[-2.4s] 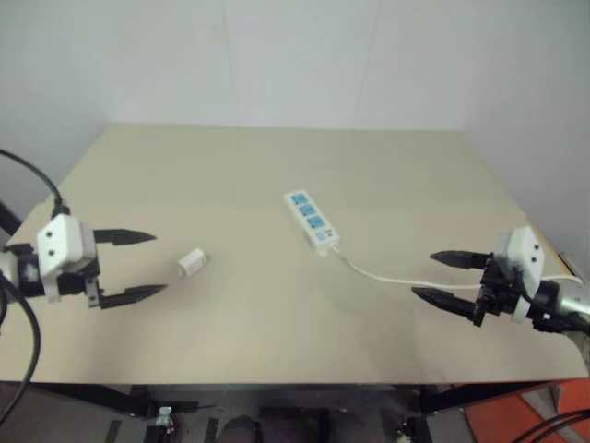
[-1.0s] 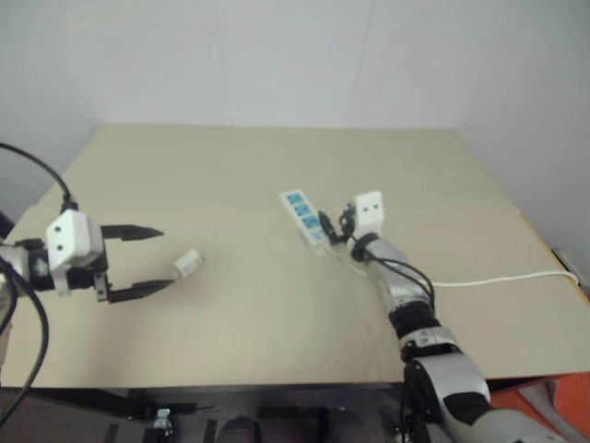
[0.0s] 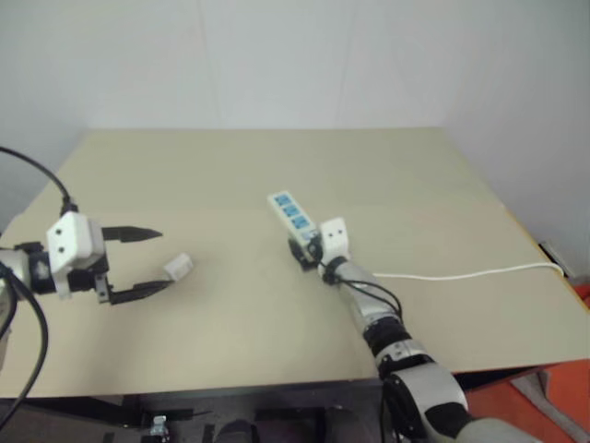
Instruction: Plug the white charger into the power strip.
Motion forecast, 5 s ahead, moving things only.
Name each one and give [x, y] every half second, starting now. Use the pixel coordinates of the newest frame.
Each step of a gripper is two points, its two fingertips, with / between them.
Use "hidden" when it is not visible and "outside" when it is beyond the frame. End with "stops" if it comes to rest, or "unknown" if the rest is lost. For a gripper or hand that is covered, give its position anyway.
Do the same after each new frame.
white power strip with blue sockets: [296, 222] [280, 245] [263, 271] [256, 298] [253, 308] [251, 305] stops
white charger: [178, 267] [175, 269] [171, 270] [171, 270] [171, 271] [168, 272] [166, 273] [166, 273] [167, 273] hidden [233, 200]
left gripper: [163, 234]/[173, 281] [164, 230]/[175, 278] [164, 225]/[176, 273] [169, 223]/[179, 270] [171, 221]/[179, 265] [163, 234]/[182, 267] [155, 247]/[186, 269] [153, 259]/[185, 277] [155, 264]/[186, 281] [166, 267]/[180, 277] [234, 188]/[248, 195]
right gripper: [314, 231]/[289, 239] [307, 245]/[287, 264] [300, 265]/[283, 296] [290, 283]/[282, 320] [285, 288]/[280, 326] stops

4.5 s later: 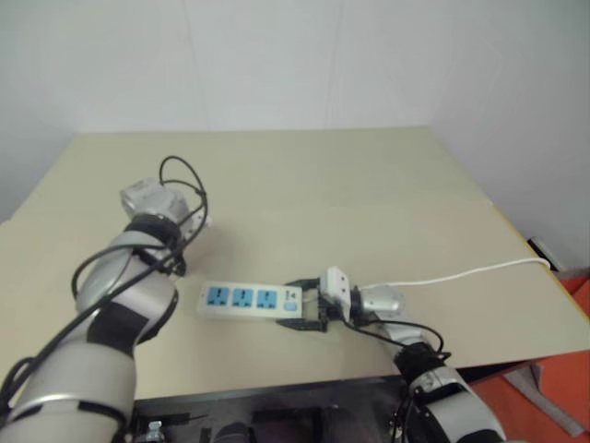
white power strip with blue sockets: [250, 302] [250, 304] [251, 311] [250, 313] stops
white charger: hidden [233, 200] [260, 181] [265, 227] [271, 277] [268, 297] [267, 304] [267, 305] stops
left gripper: [166, 267]/[180, 277] [234, 188]/[248, 195] [261, 164]/[275, 174] [268, 209]/[279, 225] [277, 261]/[284, 280] [276, 283]/[281, 301] [275, 291]/[279, 309] [275, 293]/[279, 309] [275, 294]/[279, 311] [274, 296]/[279, 313] [269, 295]/[269, 329]

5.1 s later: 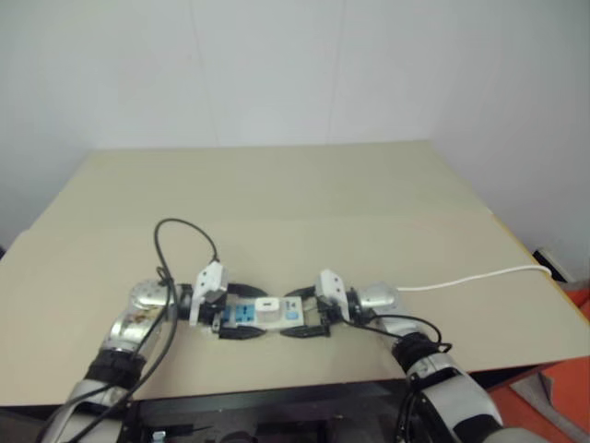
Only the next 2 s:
white power strip with blue sockets: [252, 317] [252, 317] [270, 314] stops
white charger: [267, 310] [267, 310] [288, 309] stops
left gripper: [268, 294]/[266, 332] [204, 222]/[207, 263] [208, 239]/[212, 277] [217, 245]/[218, 284] [206, 250]/[206, 292]
right gripper: [282, 295]/[279, 332] [280, 295]/[278, 337] [322, 300]/[323, 338] [409, 301]/[404, 341] [435, 293]/[429, 333]

